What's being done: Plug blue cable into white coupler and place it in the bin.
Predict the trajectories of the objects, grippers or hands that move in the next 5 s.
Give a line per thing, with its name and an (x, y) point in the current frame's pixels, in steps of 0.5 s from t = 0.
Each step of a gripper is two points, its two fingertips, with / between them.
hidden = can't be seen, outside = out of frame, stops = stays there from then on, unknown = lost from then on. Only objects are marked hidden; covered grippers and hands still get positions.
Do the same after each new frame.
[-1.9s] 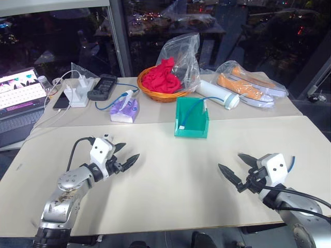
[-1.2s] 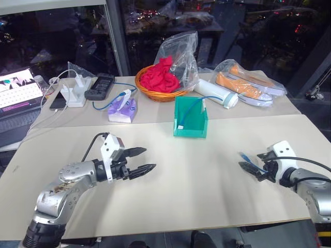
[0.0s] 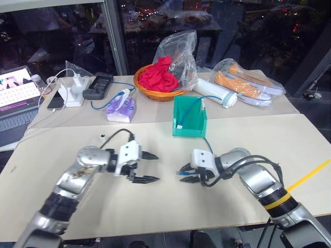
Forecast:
blue network cable: (208, 163) (209, 163) (210, 164) (227, 159) (238, 157) (241, 156) (241, 154) (243, 146) (242, 129) (241, 124) (243, 124)
small white coupler: (104, 138) (107, 138) (108, 137) (109, 137) (108, 137) (108, 137) (108, 137) (107, 137) (109, 137) (109, 137) (138, 141)
left gripper: (159, 158)/(160, 179) (184, 171)/(185, 190) (185, 169)/(186, 181) (200, 167)/(201, 173) (210, 164)/(211, 168) (212, 163)/(214, 167) (213, 161)/(214, 165) (165, 122)/(178, 134) (100, 123)/(122, 126) (99, 135)/(120, 135) (137, 138)/(145, 141)
right gripper: (179, 180)/(180, 170) (193, 166)/(200, 148) (206, 163)/(219, 147) (209, 178)/(221, 172) (213, 159)/(219, 158) (212, 158)/(211, 149) (215, 161)/(213, 154) (219, 154)/(218, 148) (217, 142)/(216, 136) (215, 138)/(214, 133) (217, 140)/(216, 135)

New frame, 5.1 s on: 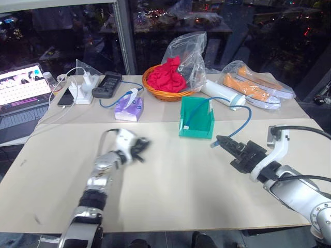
blue network cable: (244, 123) (237, 146) (229, 153) (227, 152) (224, 150) (222, 149) (219, 149) (218, 149) (217, 150) (211, 149) (209, 148)
small white coupler: (144, 142) (197, 169) (197, 169) (197, 169) (196, 168) (194, 168) (192, 168) (191, 168) (190, 168) stops
left gripper: (145, 138)/(151, 142) (199, 166)/(203, 176) (199, 165)/(204, 175) (198, 165)/(203, 174) (197, 165)/(202, 174) (195, 164)/(201, 174) (193, 164)/(199, 174) (192, 165)/(197, 174) (190, 165)/(196, 174) stops
right gripper: (218, 141)/(216, 135) (213, 160)/(212, 154) (206, 166)/(205, 161) (204, 165)/(203, 160) (203, 165)/(202, 160) (202, 164)/(200, 159) (200, 164)/(199, 159) (199, 165)/(198, 160) (198, 165)/(196, 160) (195, 164)/(194, 159) (194, 163)/(193, 158)

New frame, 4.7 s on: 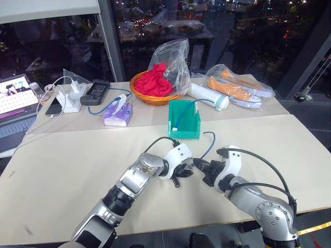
blue network cable: (209, 148) (208, 148) (207, 148) (207, 148) (208, 149) (209, 149) (205, 148) (204, 149) (213, 127) (219, 97) (195, 94)
small white coupler: (188, 167) (188, 168) (188, 168) (188, 168) (187, 168) (187, 169) (187, 169) (188, 169) (194, 149) (199, 122) (185, 119)
left gripper: (188, 164)/(194, 173) (188, 164)/(194, 173) (188, 165)/(194, 173) (188, 165)/(194, 173) (187, 165)/(194, 174) (188, 165)/(194, 174) (188, 165)/(194, 174) (188, 165)/(194, 174) (181, 160)/(189, 172) (171, 151)/(181, 164) (160, 134)/(174, 144)
right gripper: (194, 163)/(193, 158) (194, 163)/(192, 158) (193, 163)/(192, 157) (193, 163)/(191, 157) (194, 164)/(192, 159) (194, 165)/(192, 159) (192, 165)/(191, 160) (191, 165)/(189, 160) (199, 143)/(198, 138) (207, 111)/(206, 106) (200, 95)/(196, 86)

